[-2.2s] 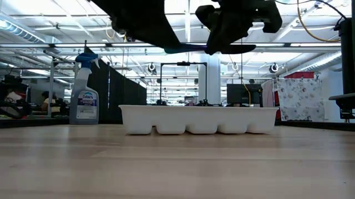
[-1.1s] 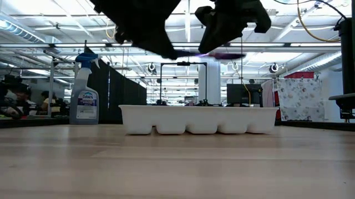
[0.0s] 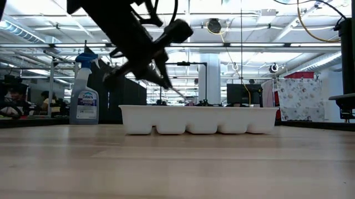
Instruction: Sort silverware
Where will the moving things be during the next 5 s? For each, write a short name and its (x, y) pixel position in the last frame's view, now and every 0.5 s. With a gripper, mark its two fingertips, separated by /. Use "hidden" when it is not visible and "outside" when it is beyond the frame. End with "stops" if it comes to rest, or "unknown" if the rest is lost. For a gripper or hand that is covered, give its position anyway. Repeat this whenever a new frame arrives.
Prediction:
iridescent table knife: (174, 90) (185, 91) (196, 89) (200, 84) (193, 90) (187, 101) (189, 102) hidden hidden hidden hidden
robot's left gripper: (170, 88)/(170, 88) (190, 84)/(190, 84) (213, 92)/(213, 92) (220, 71)/(220, 71) (202, 82)/(202, 82) (187, 94)/(187, 94) (192, 91)/(204, 84) (177, 87)/(192, 84) (140, 71)/(140, 71) (115, 45)/(115, 45) (82, 42)/(82, 42)
robot's right gripper: outside outside outside outside outside outside outside outside outside outside (293, 8)/(293, 8)

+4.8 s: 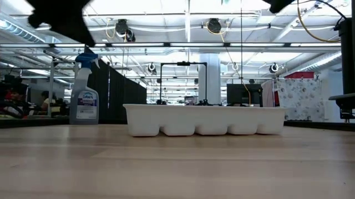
robot's left gripper: (98, 46)/(98, 46) (69, 34)/(69, 34) (65, 50)/(65, 50) (81, 27)/(81, 27) (96, 50)/(96, 50) (101, 65)/(101, 65) (95, 61)/(95, 61) (95, 60)/(95, 60) (88, 47)/(88, 47) stops
robot's right gripper: (273, 9)/(273, 9) (303, 4)/(303, 4) (289, 27)/(289, 27) (251, 26)/(251, 26) (241, 32)/(241, 32) (227, 53)/(227, 53) (248, 63)/(248, 63) (260, 73)/(260, 73) (270, 66)/(270, 66) (278, 62)/(278, 62) (282, 51)/(282, 51)

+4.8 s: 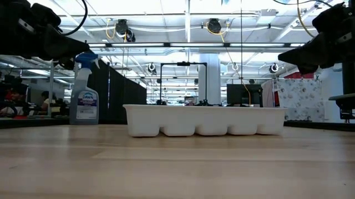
robot's left gripper: (88, 46)/(88, 46) (86, 45)/(86, 45) (86, 45)/(86, 45) (86, 45)/(86, 45) (86, 43)/(86, 43) (84, 43)/(84, 43) (82, 41)/(82, 41) (76, 33)/(76, 33) stops
robot's right gripper: (278, 59)/(278, 59) (286, 49)/(286, 49) (285, 40)/(285, 40) (285, 41)/(285, 41) (279, 46)/(279, 46) (275, 51)/(275, 51) (278, 50)/(278, 50) stops

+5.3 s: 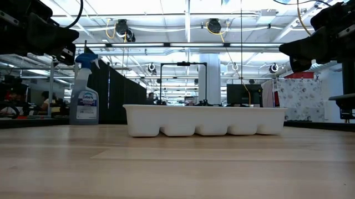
robot's left gripper: (76, 33)/(76, 33) (76, 33)/(76, 33) (76, 33)/(76, 33) (76, 33)/(76, 33) (86, 40)/(86, 40) stops

